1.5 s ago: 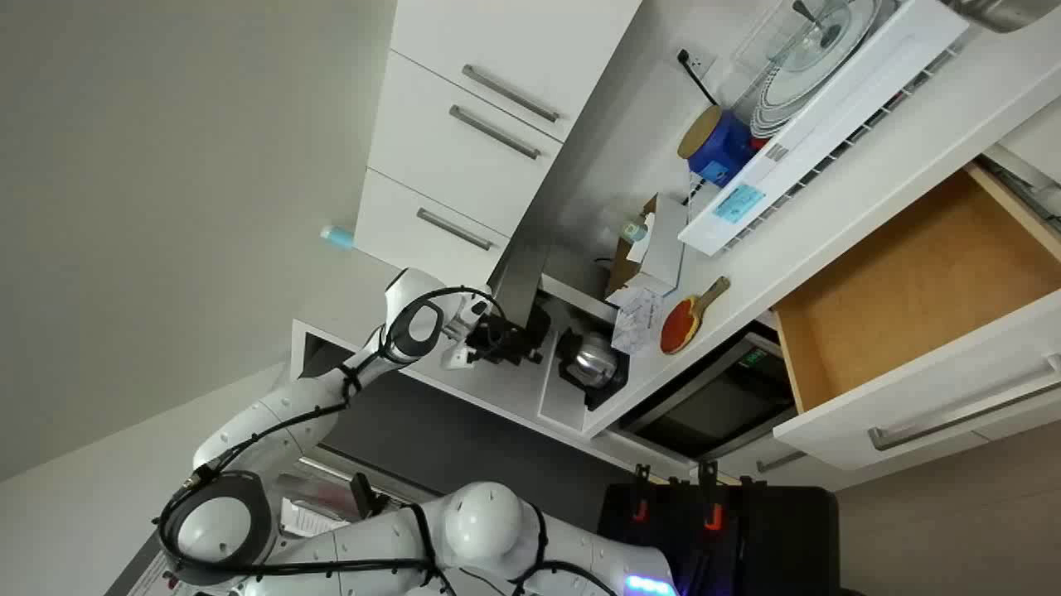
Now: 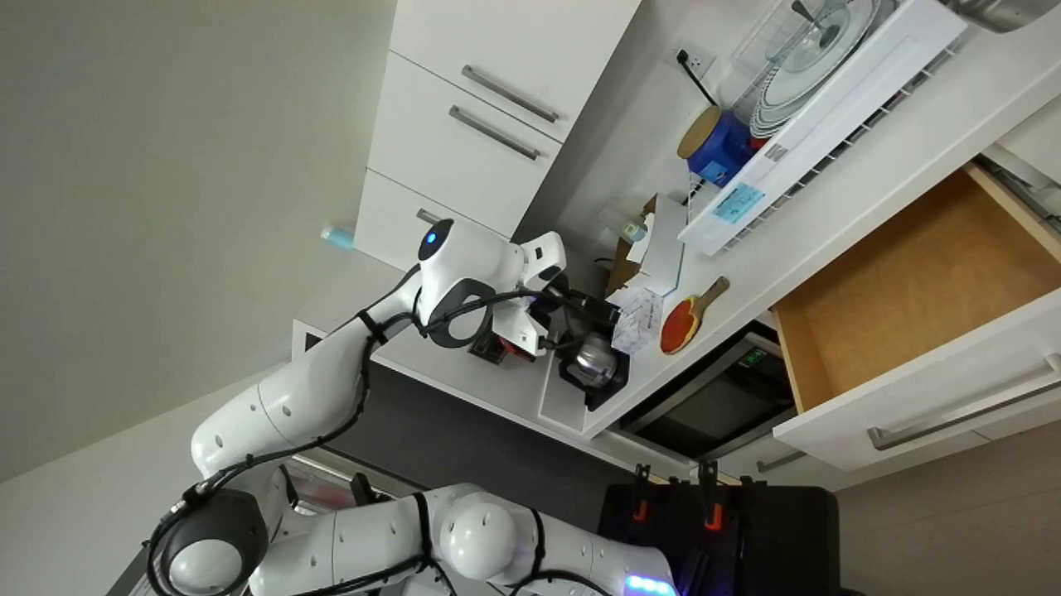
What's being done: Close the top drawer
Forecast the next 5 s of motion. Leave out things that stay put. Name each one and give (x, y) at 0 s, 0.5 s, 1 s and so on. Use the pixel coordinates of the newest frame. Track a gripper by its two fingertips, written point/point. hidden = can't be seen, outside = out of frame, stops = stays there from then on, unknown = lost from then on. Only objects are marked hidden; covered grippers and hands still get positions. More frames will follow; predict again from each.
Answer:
white drawer with wooden interior: (935, 315) (935, 315) (935, 315) (935, 315) (935, 315) (935, 315) (935, 315) (935, 315) (934, 313) (925, 301) (907, 276)
gripper: (617, 317)/(585, 307) (669, 345)/(633, 325) (674, 331)/(637, 306) (739, 328)/(703, 279) (823, 366)/(798, 307) (899, 389)/(887, 351) (934, 395)/(934, 394) (932, 392)/(932, 391) (930, 390)/(930, 390) (922, 366)/(922, 365) (910, 331)/(910, 331)

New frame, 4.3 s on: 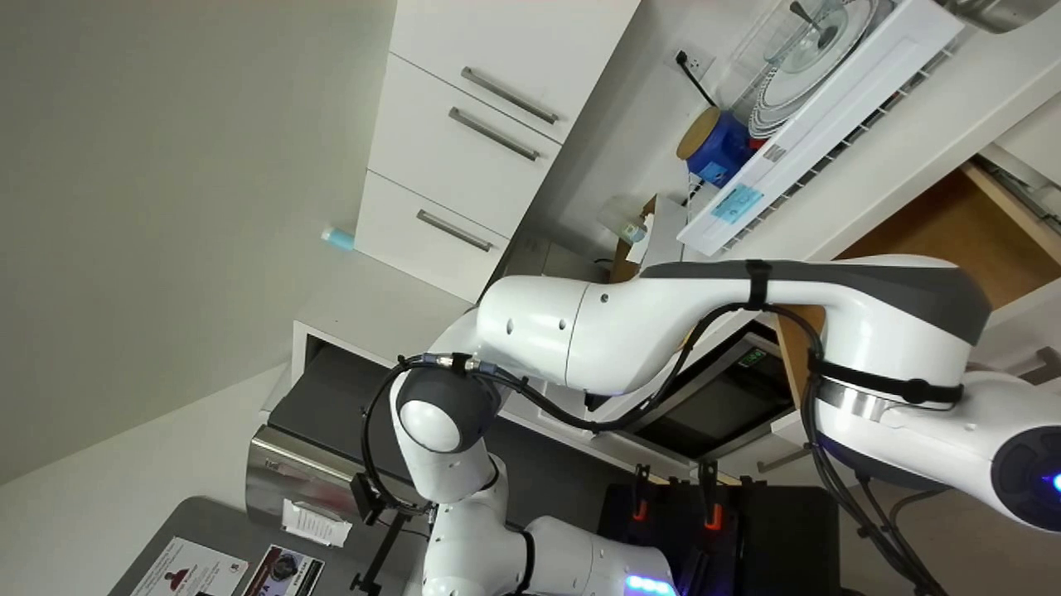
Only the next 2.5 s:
white drawer with wooden interior: (932, 310) (913, 285) (894, 260) (884, 246) (878, 240) (873, 233)
gripper: (925, 374)/(925, 374) (918, 347)/(918, 346) (891, 300)/(891, 299) (896, 257)/(896, 257) (910, 228)/(910, 227) (895, 276)/(895, 275)

